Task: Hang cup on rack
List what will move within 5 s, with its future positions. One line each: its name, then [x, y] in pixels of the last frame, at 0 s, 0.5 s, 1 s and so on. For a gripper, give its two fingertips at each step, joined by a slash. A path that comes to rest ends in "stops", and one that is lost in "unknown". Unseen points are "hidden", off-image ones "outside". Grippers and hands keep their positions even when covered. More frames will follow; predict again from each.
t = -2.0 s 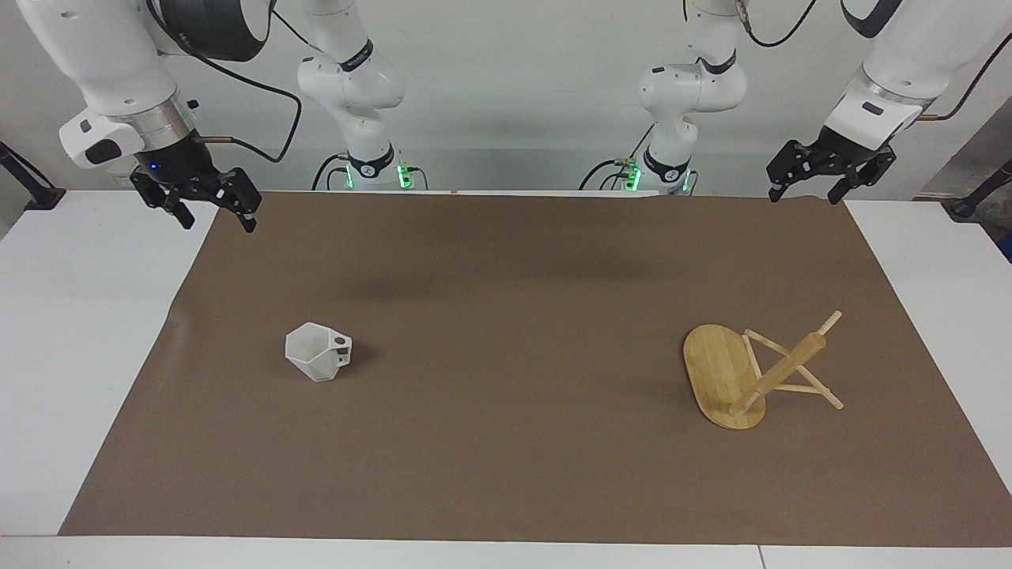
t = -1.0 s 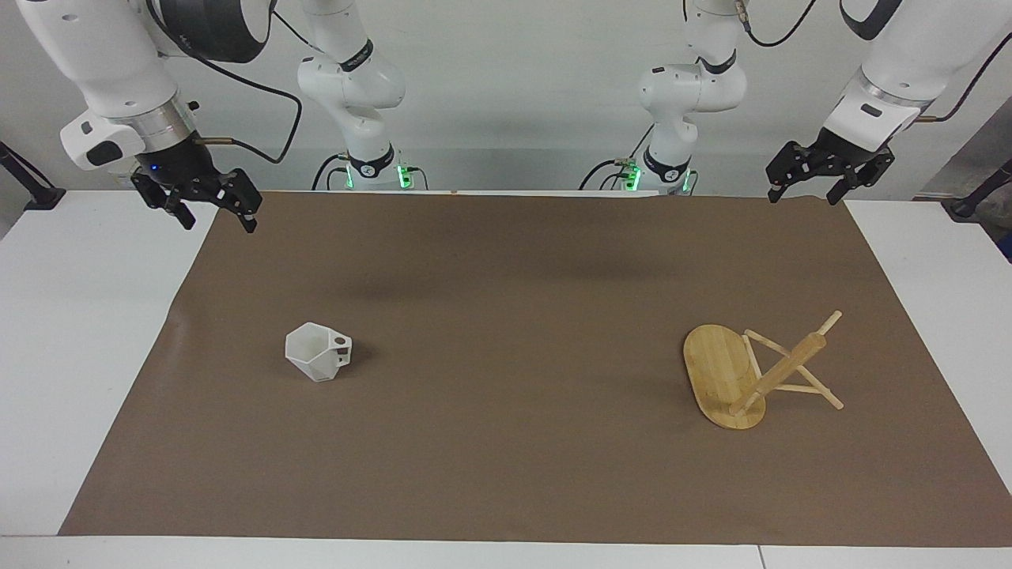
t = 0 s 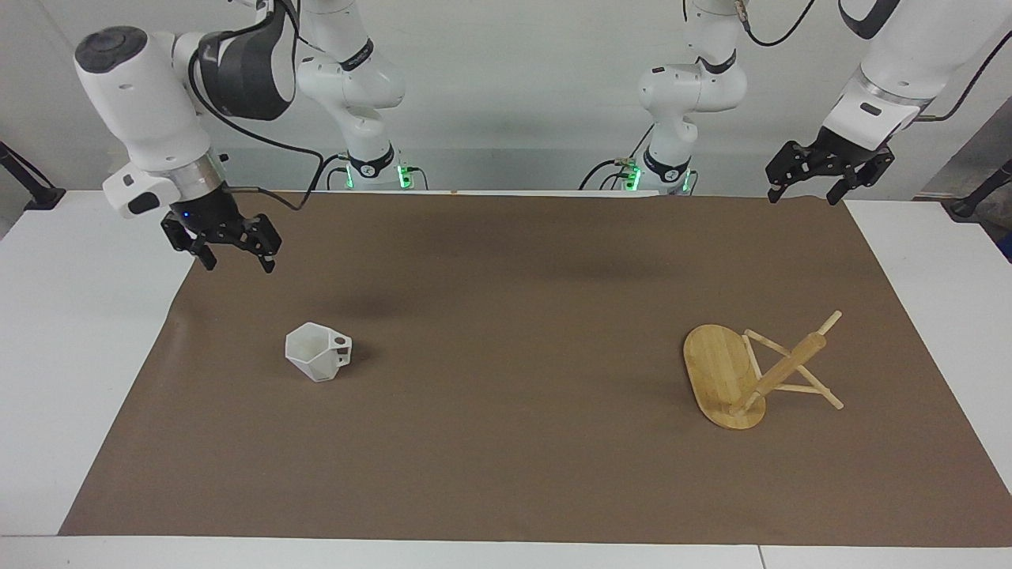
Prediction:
white hexagonal cup: [318, 351] [318, 351] [318, 351] [318, 351] [318, 351] [315, 354] [308, 326] [329, 265] [421, 214] [471, 207] [572, 201]
robot's left gripper: [776, 198]/[831, 199] [771, 198]/[826, 199] [768, 198]/[822, 200] [771, 203]/[826, 204] [776, 208]/[831, 209] [773, 214]/[831, 222] [767, 206]/[825, 227] [754, 198]/[806, 230] [734, 188]/[778, 228] [698, 178]/[733, 222] [688, 174]/[721, 219]
robot's right gripper: [211, 263]/[266, 266] [243, 315]/[292, 317] [255, 342]/[302, 344] [264, 355]/[310, 356] [284, 358]/[299, 358] [288, 348]/[290, 348] [277, 284]/[279, 284] [316, 240]/[318, 239] [408, 225]/[410, 224] [487, 225]/[488, 223] [552, 222]/[553, 220]

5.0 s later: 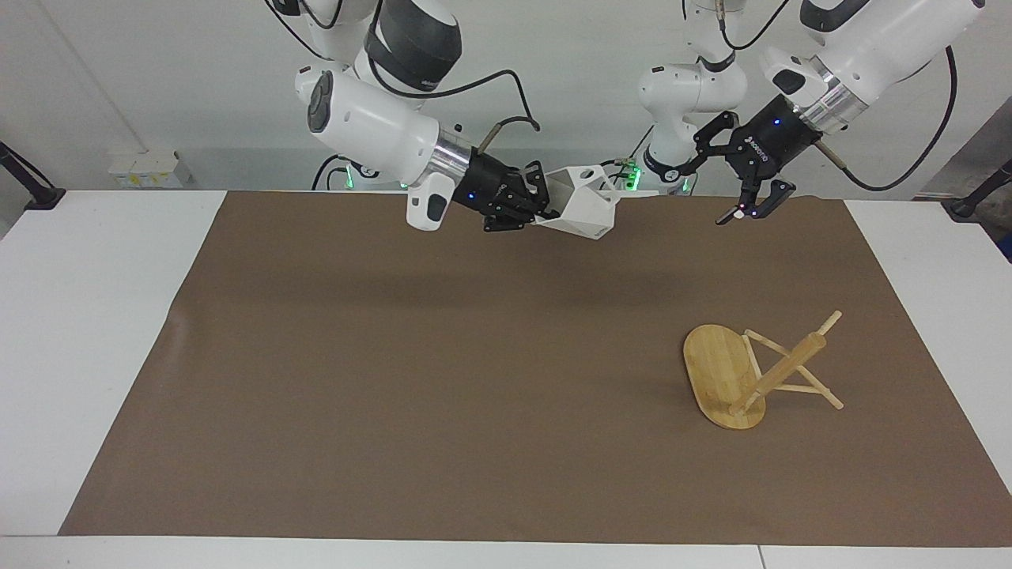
white hexagonal cup: [577, 201] [610, 191] [612, 191] [612, 192] [613, 192] [614, 192] [616, 191] [619, 191] [630, 202] [651, 230] [659, 257]
robot's left gripper: [688, 175]/[721, 219] [672, 184]/[705, 228] [651, 178]/[677, 221] [624, 180]/[649, 221] [614, 188]/[641, 227] [615, 199]/[635, 227] [615, 196]/[637, 225] [621, 196]/[644, 225] [638, 203]/[667, 228] [648, 219]/[682, 240] [645, 265]/[681, 283]
robot's right gripper: [555, 221]/[556, 220] [593, 211]/[595, 209] [595, 211]/[596, 210] [595, 211]/[596, 210] [593, 213]/[594, 212] [593, 213]/[594, 211] [591, 214]/[598, 208] [568, 227]/[605, 194] [516, 243]/[556, 209] [378, 275]/[433, 251] [229, 288]/[293, 271]

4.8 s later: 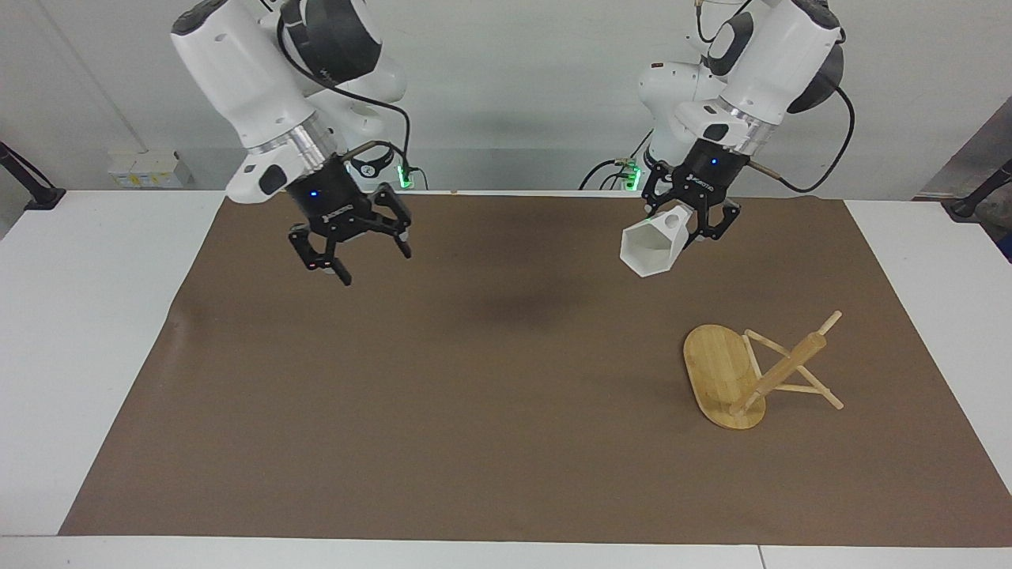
white hexagonal cup: [655, 242] [665, 278] [678, 309] [695, 327] [706, 343] [727, 349] [748, 353] [750, 358] [750, 365] stops
robot's left gripper: [647, 247]/[682, 267] [643, 277]/[678, 293] [652, 287]/[686, 299] [665, 312]/[698, 319] [672, 326]/[705, 332] [687, 332]/[718, 335] [714, 339]/[744, 339] [719, 340]/[750, 339] [713, 325]/[753, 325] [737, 264]/[783, 264] [735, 219]/[788, 224]
robot's right gripper: [290, 290]/[348, 267] [177, 272]/[249, 263] [210, 241]/[273, 237] [227, 235]/[286, 231] [222, 231]/[279, 231] [205, 230]/[261, 232] stops

